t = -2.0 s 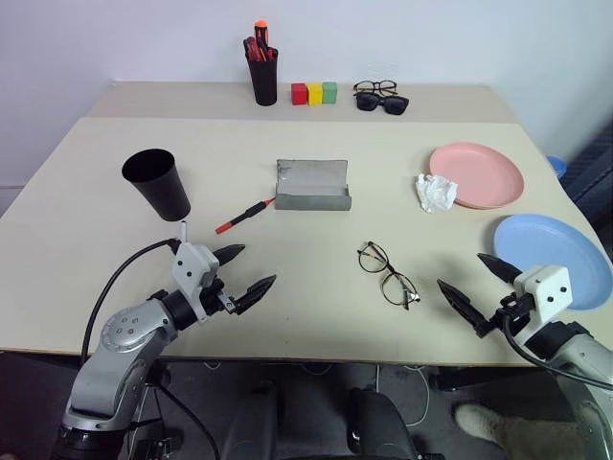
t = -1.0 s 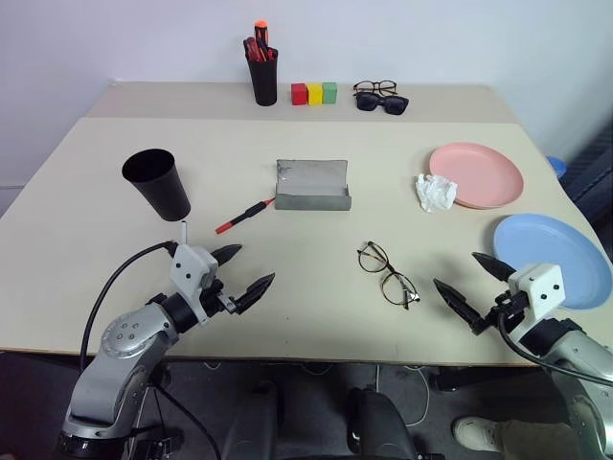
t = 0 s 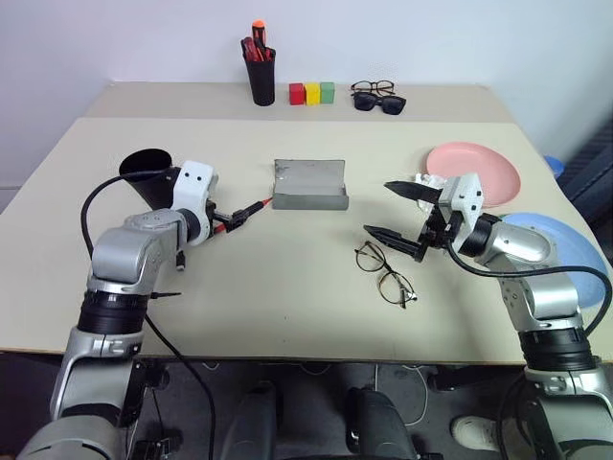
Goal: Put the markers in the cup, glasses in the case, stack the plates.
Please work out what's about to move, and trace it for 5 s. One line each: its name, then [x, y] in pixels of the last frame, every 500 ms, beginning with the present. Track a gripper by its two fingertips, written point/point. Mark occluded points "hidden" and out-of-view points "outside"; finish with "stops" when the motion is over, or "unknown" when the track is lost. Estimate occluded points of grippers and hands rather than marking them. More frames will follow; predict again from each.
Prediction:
red and black marker: [243, 215] [243, 219] [243, 223] [236, 180] [128, 96] [117, 113] hidden [141, 174] stops
white marker with black cap: [181, 245] hidden hidden [176, 245] [175, 246] [174, 247] [173, 247] hidden [171, 248] [171, 248] [231, 157]
blue plate: [549, 259] [547, 258] [546, 256] [544, 255] [543, 256] [541, 255] stops
left gripper: [211, 199]/[246, 216] [224, 207]/[248, 219] [238, 214]/[250, 222] [240, 165]/[247, 166] [126, 85]/[134, 85] [113, 103]/[121, 103] [123, 140]/[160, 140] [136, 180]/[216, 181] [146, 222]/[193, 219] [164, 245]/[173, 245] [227, 149]/[237, 151]
right gripper: [363, 226]/[384, 184] [361, 231]/[382, 188] [360, 237]/[380, 193] [347, 234]/[364, 188] [311, 219]/[325, 172] [305, 214]/[319, 168] [310, 213]/[326, 167] [314, 218]/[329, 172] [312, 226]/[324, 179] [315, 226]/[328, 180] [315, 218]/[329, 173]

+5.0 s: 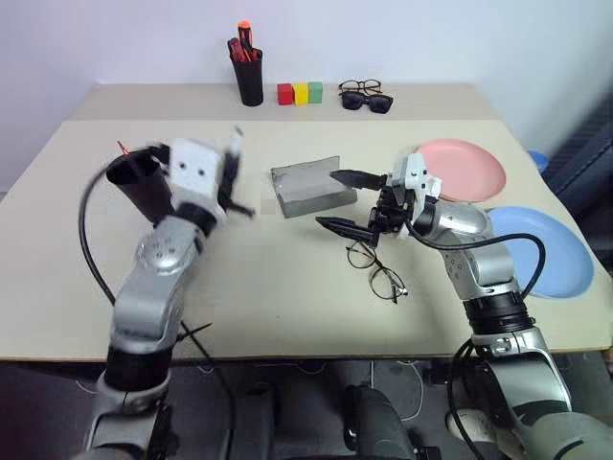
white marker with black cap: [231, 157] [127, 108] [117, 133] [132, 154] [146, 174] [151, 182] [148, 182] [156, 180] stops
gray glasses case: [312, 188] [313, 188] [313, 188] [316, 187] [319, 187] [315, 191] [307, 221] [303, 259] [310, 253] [317, 247] [319, 244]
round thin-framed eyeglasses: [376, 271] [377, 271] [377, 271] [379, 272] [381, 273] [382, 273] [381, 273] [386, 273] [389, 272] stops
blue plate: [536, 253] [539, 254] [539, 254] [542, 256] stops
left gripper: [227, 149]/[237, 151] [120, 92]/[130, 93] [109, 118]/[120, 118] [191, 148]/[205, 154] [272, 178]/[290, 191] [307, 206]/[313, 214] [290, 241]/[295, 250] [284, 277]/[287, 290] [293, 270]/[296, 291] [303, 263]/[306, 291] [301, 249]/[307, 288]
right gripper: [315, 218]/[329, 173] [310, 202]/[327, 157] [311, 201]/[329, 156] [357, 230]/[380, 189] [403, 258]/[432, 222] [430, 269]/[465, 235] [426, 262]/[462, 229] [420, 258]/[455, 225] [422, 261]/[458, 230] [424, 263]/[462, 234] [420, 266]/[459, 247]

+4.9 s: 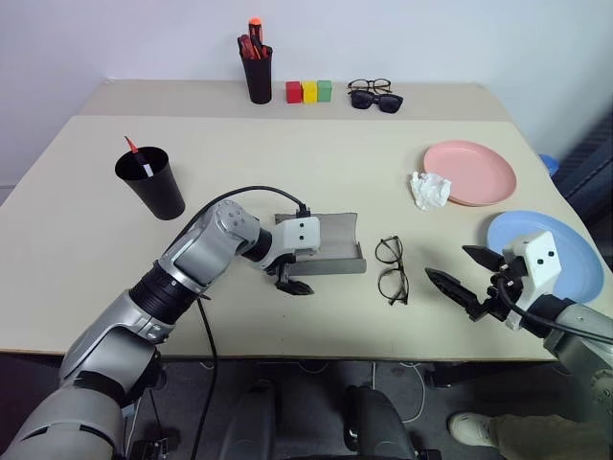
red and black marker: [147, 169] [147, 168] [142, 168] [136, 170] [136, 171] [136, 171] [133, 171] [133, 171] [137, 169] stops
white marker with black cap: [153, 181] [153, 180] [148, 181] [143, 183] [143, 183] [143, 183] [140, 183] [140, 183] [143, 182] stops
round thin-framed eyeglasses: [392, 270] [392, 270] [390, 269] [387, 268] [387, 267] [388, 263] [417, 229] [306, 214] [309, 226] [312, 238] [313, 245]
blue plate: [545, 257] [546, 256] [543, 253] [537, 250] [537, 249] [536, 249] [533, 248] [535, 249] [538, 251] stops
left gripper: [308, 254]/[314, 293] [275, 234]/[281, 274] [255, 241]/[261, 284] [255, 241]/[257, 294] [252, 245]/[249, 300] [251, 243]/[248, 299] [246, 243]/[245, 298] [235, 242]/[236, 297] [253, 216]/[255, 250] [271, 189]/[274, 202] [293, 204]/[296, 209]
right gripper: [424, 268]/[462, 246] [404, 261]/[447, 248] [394, 261]/[430, 253] [384, 260]/[423, 255] [378, 262]/[417, 256] [385, 260]/[400, 255] [413, 229]/[420, 224] [306, 215]/[312, 209] [346, 250]/[360, 232] [387, 286]/[408, 256] [407, 299]/[434, 264]

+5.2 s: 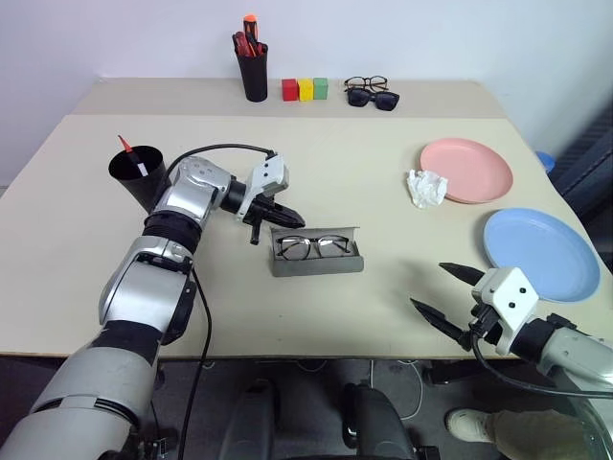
blue plate: [541, 254] [544, 256] [539, 252] [548, 256] [540, 247] [536, 247] [536, 248] [537, 249] [537, 249] [536, 249] [543, 227]
left gripper: [303, 220]/[306, 226] [308, 268]/[311, 277] [382, 208]/[391, 255] [370, 183]/[382, 225] [324, 165]/[344, 200] [297, 178]/[312, 201] [300, 198]/[308, 210] [306, 220]/[310, 226] [322, 232]/[324, 250] [355, 221]/[355, 261] [359, 213]/[362, 258]
right gripper: [410, 298]/[439, 264] [433, 267]/[468, 246] [475, 255]/[511, 245] [489, 257]/[512, 249] [491, 247]/[500, 243] [486, 248]/[493, 244] [486, 251]/[493, 247] [487, 252]/[493, 248] [487, 252]/[493, 248] [487, 252]/[493, 248] [491, 232]/[498, 227]

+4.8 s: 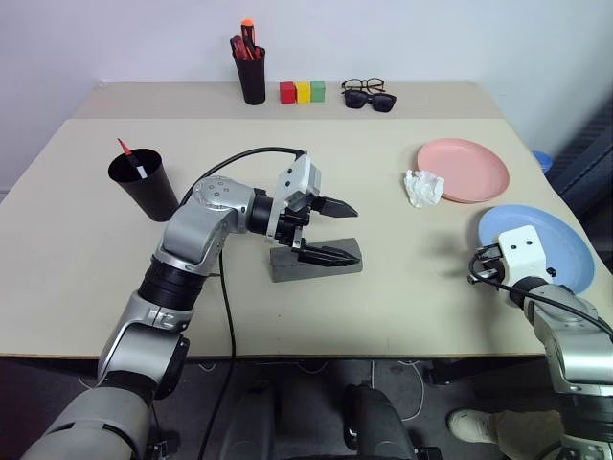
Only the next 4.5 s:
red and black marker: [141, 171] [137, 172] [132, 173] stops
blue plate: [536, 249] [552, 194] [528, 154] [489, 160] [457, 163] stops
crumpled white tissue: [423, 188] [421, 187] [417, 186] [417, 187] [415, 187] [415, 183] [382, 160] [427, 126] [441, 162] [438, 172]
left gripper: [359, 215]/[361, 260] [360, 211]/[364, 256] [352, 206]/[359, 250] [338, 204]/[350, 246] [326, 202]/[343, 242] [309, 196]/[328, 235] [302, 198]/[323, 235] [309, 194]/[332, 230] [301, 175]/[331, 208] [264, 213]/[297, 241]
right gripper: [487, 252]/[493, 248] [498, 201]/[505, 196] [473, 168]/[485, 161] [434, 181]/[460, 169] [400, 197]/[437, 181] [412, 196]/[426, 188] [385, 178]/[394, 173] [426, 148]/[436, 144] [444, 148]/[470, 134] [450, 241]/[477, 224]

